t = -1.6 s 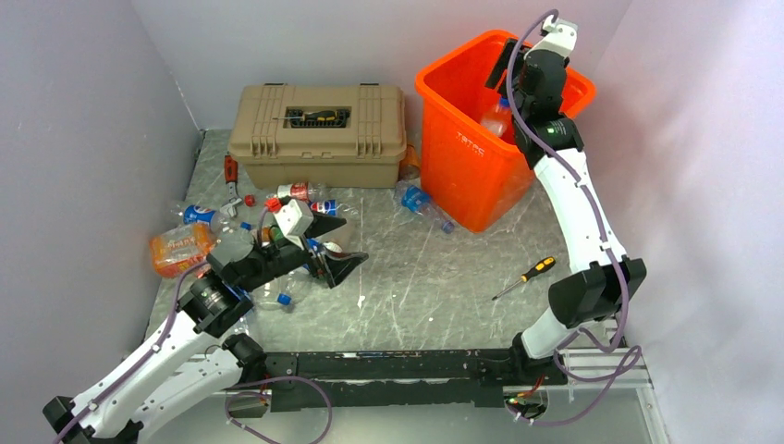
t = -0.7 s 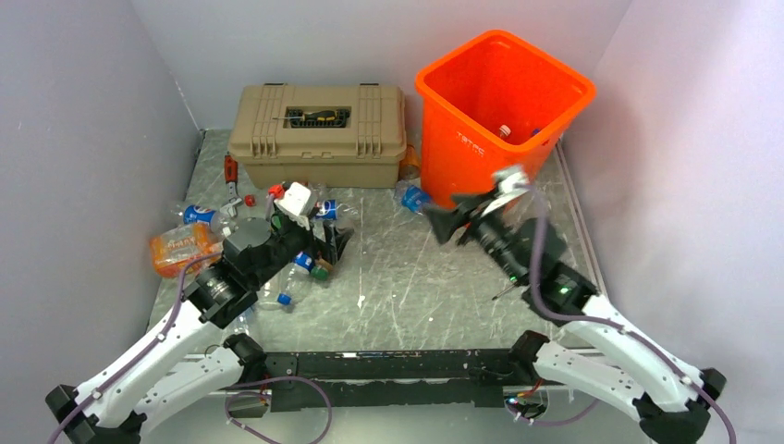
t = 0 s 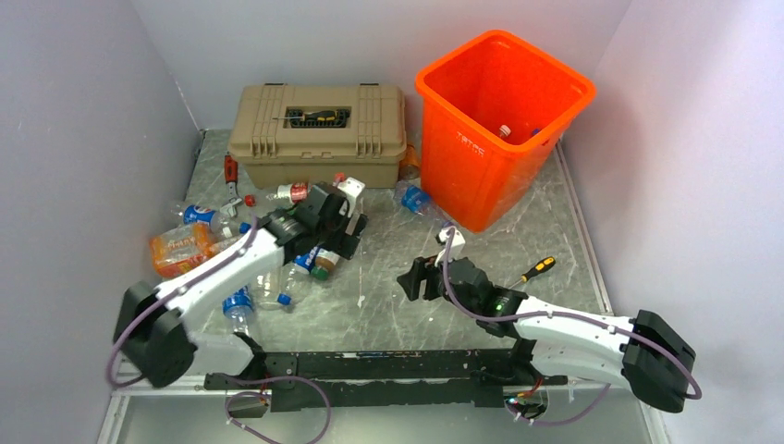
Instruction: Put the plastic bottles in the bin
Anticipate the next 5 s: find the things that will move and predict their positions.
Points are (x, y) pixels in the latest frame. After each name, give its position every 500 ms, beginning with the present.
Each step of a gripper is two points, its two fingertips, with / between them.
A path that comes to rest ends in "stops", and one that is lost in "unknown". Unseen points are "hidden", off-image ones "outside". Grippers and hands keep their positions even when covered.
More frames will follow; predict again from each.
coffee bottle with green cap: (332, 248) (339, 246) (347, 236) (349, 216) (341, 205) (341, 204) (359, 211) (389, 236) (381, 273) (371, 278) (377, 275)
robot's left gripper: (321, 228)/(352, 245) (321, 251)/(349, 265) (331, 259)/(349, 267) (351, 218)/(368, 223) (353, 223)/(364, 222) (357, 223)/(365, 223) (352, 228)/(371, 229) (316, 202)/(342, 243) (360, 236)/(358, 283) (367, 251)/(361, 295) (371, 265)/(367, 289)
robot's right gripper: (398, 277)/(420, 270) (408, 274)/(428, 269) (405, 280)/(425, 274) (377, 294)/(397, 281) (353, 258)/(374, 242) (346, 249)/(365, 237) (356, 249)/(367, 243) (406, 265)/(419, 254) (410, 298)/(420, 284) (398, 299)/(406, 283) (403, 294)/(411, 277)

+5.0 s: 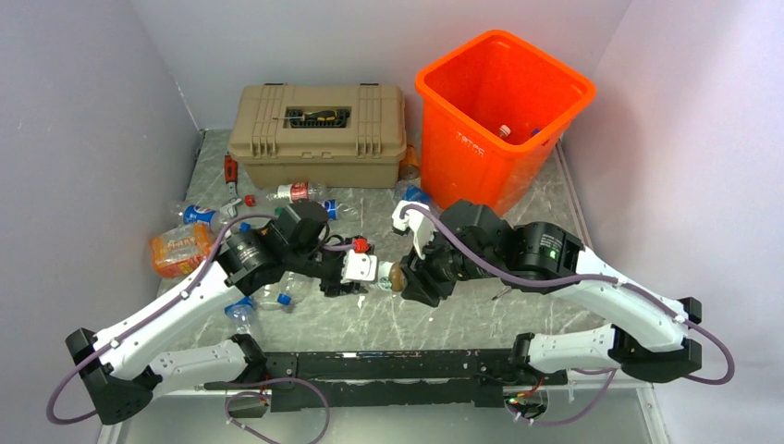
coffee bottle with green cap: (377, 275) (379, 241) (378, 225) (374, 235) (372, 241) (417, 186) (495, 87) (514, 87) hidden hidden hidden
robot's left gripper: (371, 266)/(368, 289) (382, 259)/(385, 282) (386, 245)/(388, 265) (386, 254)/(387, 275) (382, 252)/(384, 274) (372, 236)/(382, 275) (354, 219)/(376, 251) (345, 215)/(371, 245) (344, 217)/(371, 246) (324, 209)/(357, 231) (288, 207)/(327, 221)
robot's right gripper: (403, 294)/(412, 276) (419, 278)/(442, 246) (398, 233)/(421, 209) (373, 200)/(392, 184) (365, 205)/(376, 196) (386, 173)/(401, 162) (538, 9)/(565, 15) (529, 35)/(547, 42) (512, 48)/(552, 66) (462, 88)/(505, 92) (394, 260)/(430, 249)

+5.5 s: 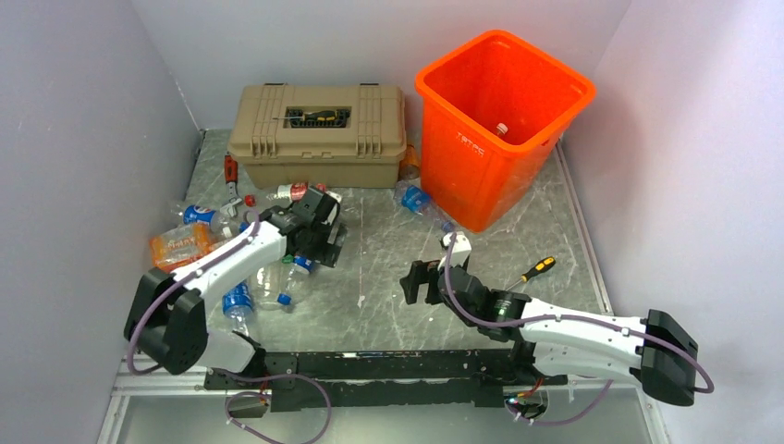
clear bottle with blue label: (305, 259) (305, 256) (311, 256) (320, 244) (337, 219) (345, 219) (348, 220) (349, 220) (368, 188) (476, 81) (537, 22)
robot's left gripper: (297, 249)/(329, 261) (295, 254)/(327, 266) (296, 260)/(324, 269) (313, 254)/(326, 258) (341, 213)/(350, 222) (353, 228)/(358, 239) (355, 229)/(358, 241) (353, 225)/(358, 246) (323, 207)/(340, 241) (297, 205)/(329, 220) (292, 210)/(325, 222)
robot's right gripper: (402, 279)/(434, 273) (402, 279)/(433, 275) (397, 281)/(428, 276) (394, 284)/(423, 276) (372, 302)/(391, 280) (352, 285)/(375, 259) (341, 278)/(358, 258) (344, 276)/(351, 266) (363, 245)/(374, 235) (466, 102)/(485, 101) (512, 75)/(527, 80)

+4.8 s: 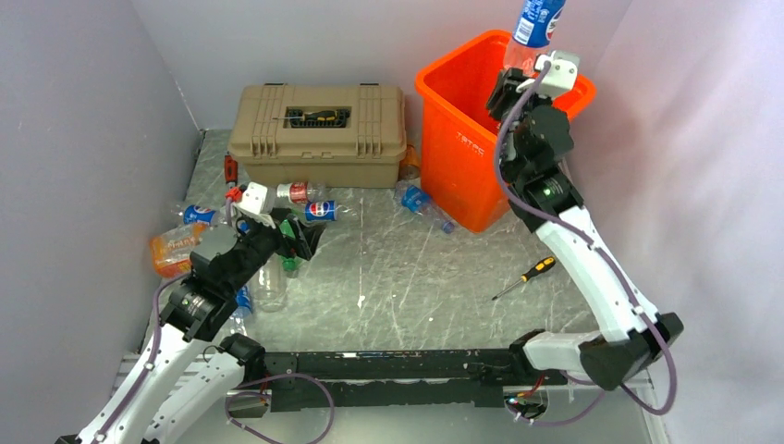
clear jar with silver lid: (270, 281) (270, 281) (270, 281) (270, 281) (270, 281) (269, 278) (267, 271) (271, 272) (278, 274) (283, 274) (291, 269)
robot's left gripper: (291, 209)/(325, 222) (295, 212)/(327, 225) (299, 213)/(330, 227) (298, 215)/(330, 227) (289, 219)/(324, 226) (269, 236)/(306, 235) (246, 253)/(283, 242) (252, 269)/(287, 260) (259, 278)/(290, 268) (266, 282)/(297, 273) (271, 263)/(299, 255)
robot's right gripper: (503, 72)/(520, 76) (511, 83)/(525, 88) (491, 79)/(529, 92) (476, 84)/(519, 90) (391, 246)/(423, 230) (387, 274)/(415, 262) stops

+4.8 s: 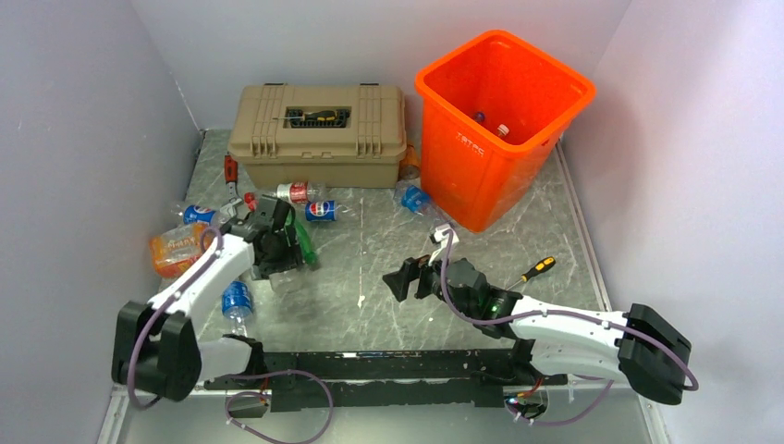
clear jar with silver lid: (284, 272) (304, 262) (324, 253) (338, 247) (339, 242) (344, 231) (361, 204) (400, 165) (547, 68) (525, 103) hidden
robot's left gripper: (270, 276)/(297, 269) (301, 212)/(324, 219) (336, 233)/(345, 260) (341, 242)/(349, 272) (340, 242)/(350, 269) (340, 242)/(350, 269) (338, 240)/(351, 273) (317, 223)/(339, 256) (310, 219)/(337, 245) (302, 218)/(332, 239) (300, 218)/(330, 238)
robot's right gripper: (384, 276)/(410, 264) (385, 251)/(410, 234) (368, 244)/(389, 224) (339, 230)/(361, 206) (333, 236)/(360, 213) (334, 233)/(355, 216) (335, 232)/(351, 218) (401, 145)/(426, 132) (542, 46)/(571, 54) (529, 69)/(551, 78) (494, 63)/(536, 77)

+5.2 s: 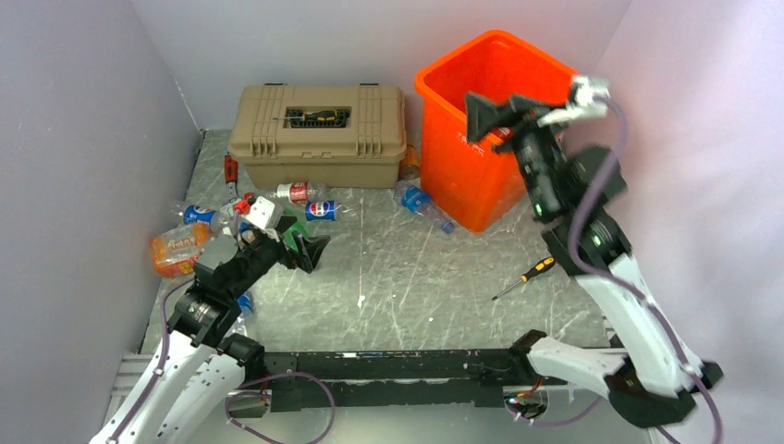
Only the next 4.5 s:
green plastic bottle: (295, 234) (295, 234) (295, 234) (295, 234) (292, 243) (288, 235) (313, 230) (317, 205) (322, 222) (323, 224)
robot's left gripper: (297, 217)/(328, 235) (286, 216)/(322, 219) (284, 234)/(315, 221) (277, 240)/(304, 227) (280, 248)/(300, 238) (277, 241)/(298, 230) (312, 223)/(325, 219) (321, 199)/(333, 210) (327, 211)/(336, 228) (331, 213)/(337, 232)
robot's right gripper: (467, 92)/(510, 94) (407, 248)/(438, 236) (405, 268)/(432, 259) (401, 279)/(427, 269) (401, 279)/(426, 269) (397, 280)/(422, 270) (358, 291)/(380, 274) (333, 284)/(355, 263) (339, 285)/(362, 260) (323, 289)/(344, 261)

